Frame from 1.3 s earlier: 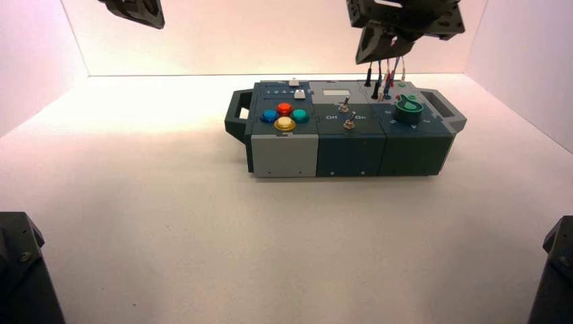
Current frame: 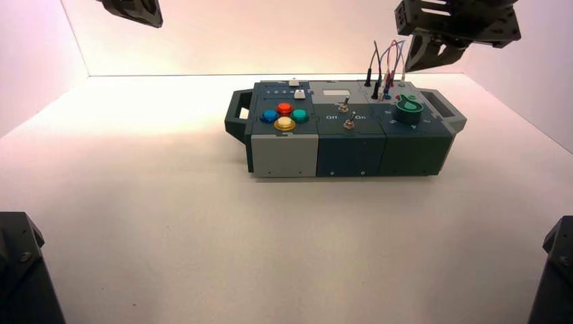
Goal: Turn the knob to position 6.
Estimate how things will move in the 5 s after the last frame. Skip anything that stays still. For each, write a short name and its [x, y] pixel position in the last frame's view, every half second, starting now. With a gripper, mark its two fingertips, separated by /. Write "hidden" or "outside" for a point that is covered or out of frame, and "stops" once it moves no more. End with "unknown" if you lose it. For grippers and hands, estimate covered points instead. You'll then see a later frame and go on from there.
right gripper: [405, 71]/[408, 72] [400, 83]/[404, 84] [406, 87]/[410, 88] [408, 89]/[411, 90] [406, 94]/[409, 95] [404, 96]/[408, 97] [403, 95]/[407, 96] [401, 94]/[404, 95] [398, 94]/[402, 95] [394, 95]/[397, 96] [391, 96]/[395, 97]

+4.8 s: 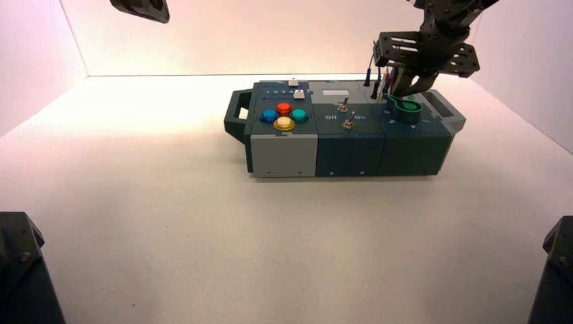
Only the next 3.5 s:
right gripper: [391, 96]/[395, 97] [390, 96]/[393, 97] [387, 96]/[390, 97] [384, 96]/[388, 97] [382, 97]/[385, 98] [379, 91]/[383, 92] [379, 78]/[382, 79] [380, 64]/[384, 65]

